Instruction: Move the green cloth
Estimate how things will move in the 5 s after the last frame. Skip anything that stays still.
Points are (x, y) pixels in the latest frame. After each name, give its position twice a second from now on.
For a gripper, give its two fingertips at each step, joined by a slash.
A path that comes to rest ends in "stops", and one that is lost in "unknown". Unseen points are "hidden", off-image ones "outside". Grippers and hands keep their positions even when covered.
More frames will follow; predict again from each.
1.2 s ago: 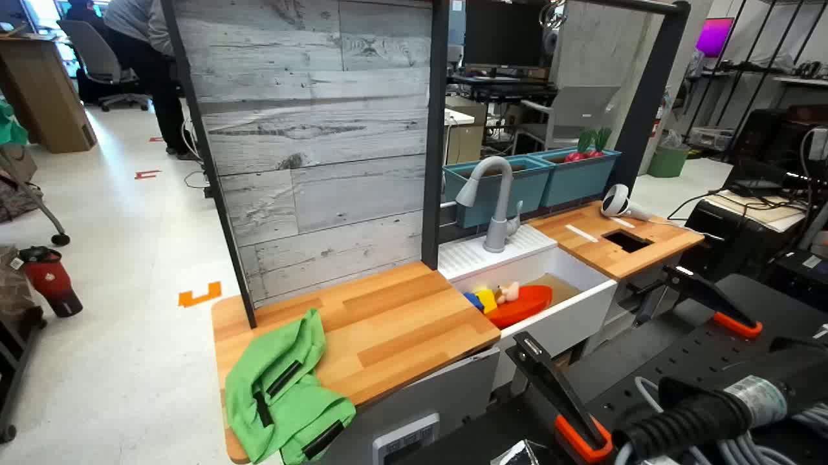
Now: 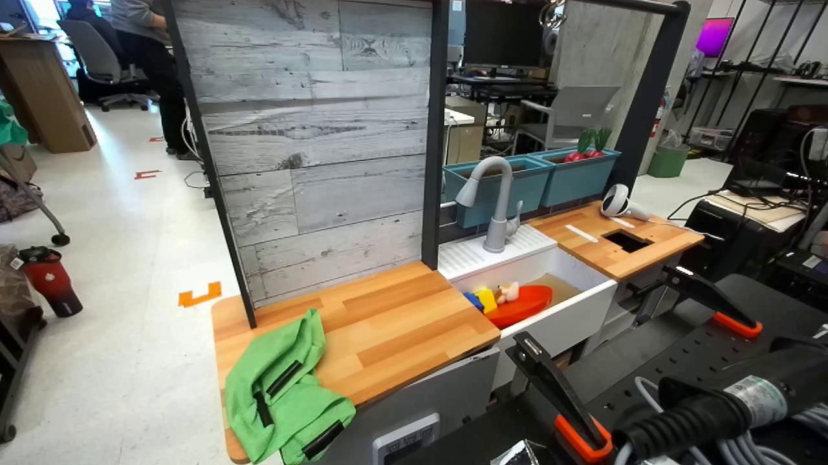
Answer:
gripper: outside outside (585, 55)/(488, 34) (529, 122)/(431, 118) (503, 139)/(406, 136) (394, 208)/(301, 209) (319, 291)/(225, 300) (306, 306)/(213, 316) (335, 312)/(257, 322) (331, 342)/(258, 357) (301, 360)/(225, 379)

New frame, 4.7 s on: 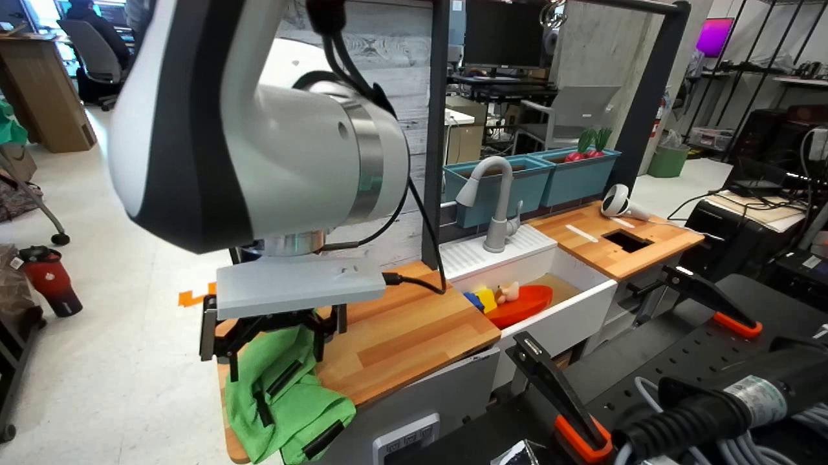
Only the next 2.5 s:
green cloth with black strips: (285, 390) (285, 390) (290, 390) (314, 377) (356, 345) (409, 336)
gripper: (316, 357)/(240, 375) (296, 355)/(222, 374) (304, 364)/(235, 383) (333, 349)/(271, 366) (374, 321)/(320, 330) (428, 318)/(379, 323)

